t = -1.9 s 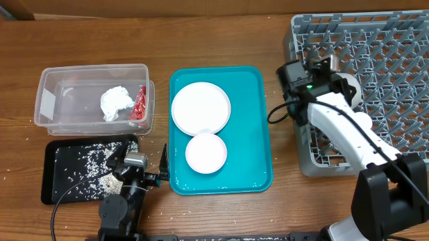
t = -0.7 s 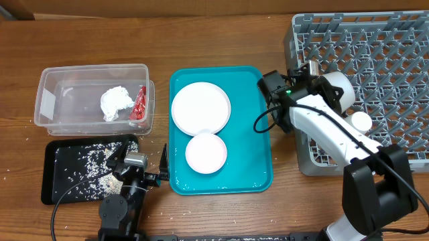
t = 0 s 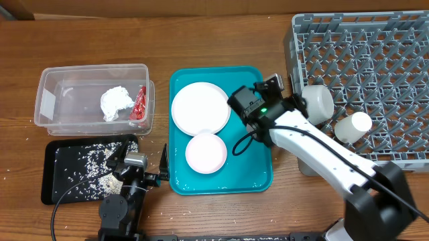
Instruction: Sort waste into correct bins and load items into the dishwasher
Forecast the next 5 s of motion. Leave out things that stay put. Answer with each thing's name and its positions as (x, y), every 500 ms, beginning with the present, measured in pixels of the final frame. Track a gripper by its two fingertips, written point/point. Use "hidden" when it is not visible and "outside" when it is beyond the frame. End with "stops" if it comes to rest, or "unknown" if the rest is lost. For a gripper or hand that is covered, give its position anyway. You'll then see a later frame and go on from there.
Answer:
white bowl: (318, 104) (318, 104) (318, 104) hidden (318, 104) (318, 104) (318, 109) hidden (329, 122) (329, 122) hidden
small pink bowl: (206, 153) (206, 153) (214, 157) (260, 80) (330, 34) (347, 44) (332, 55) (323, 70) (312, 82) stops
white cup: (353, 127) (353, 127) (353, 127) (353, 127) (353, 127) (353, 127) hidden (371, 135) stops
robot's right gripper: (288, 110)/(303, 104) (220, 140)/(233, 139) (229, 160)/(229, 160) (273, 89)/(273, 89) (372, 46)/(372, 46) (356, 51)/(356, 51) (338, 60)/(338, 60) (319, 66)/(324, 64) (298, 81)/(311, 75) (241, 109)/(250, 106) (272, 94)/(273, 94)

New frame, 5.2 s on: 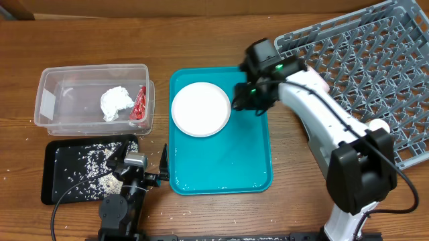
pale pink plate: (201, 109) (223, 88) (245, 66) (354, 33) (349, 44) (347, 49) (345, 54) (340, 57) (318, 56) stops
robot's right gripper: (233, 106)/(247, 105) (225, 121)/(228, 121) (288, 64)/(288, 64) (391, 45)/(391, 45) (382, 48)/(383, 48) (363, 46)/(381, 42) (370, 39)/(372, 39) (382, 48)/(384, 49) (343, 47)/(346, 47) (325, 109)/(330, 110) (329, 141)/(345, 145)

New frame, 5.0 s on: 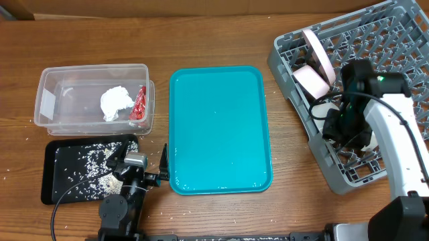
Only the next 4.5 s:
white bowl: (329, 122) (328, 115) (327, 108) (326, 104) stops
small pink bowl: (312, 82) (317, 75) (322, 68) (324, 65) stops
pale pink plate: (320, 56) (328, 51) (336, 46) (340, 42) stops
white cup: (371, 135) (367, 133) (363, 131) stops
robot's right gripper: (329, 141)/(345, 145) (326, 153)/(335, 155) (315, 137)/(321, 139) (310, 132)/(318, 136) (307, 101)/(343, 109) (310, 126)/(350, 118) (293, 143)/(328, 129) (280, 152)/(311, 135) stops

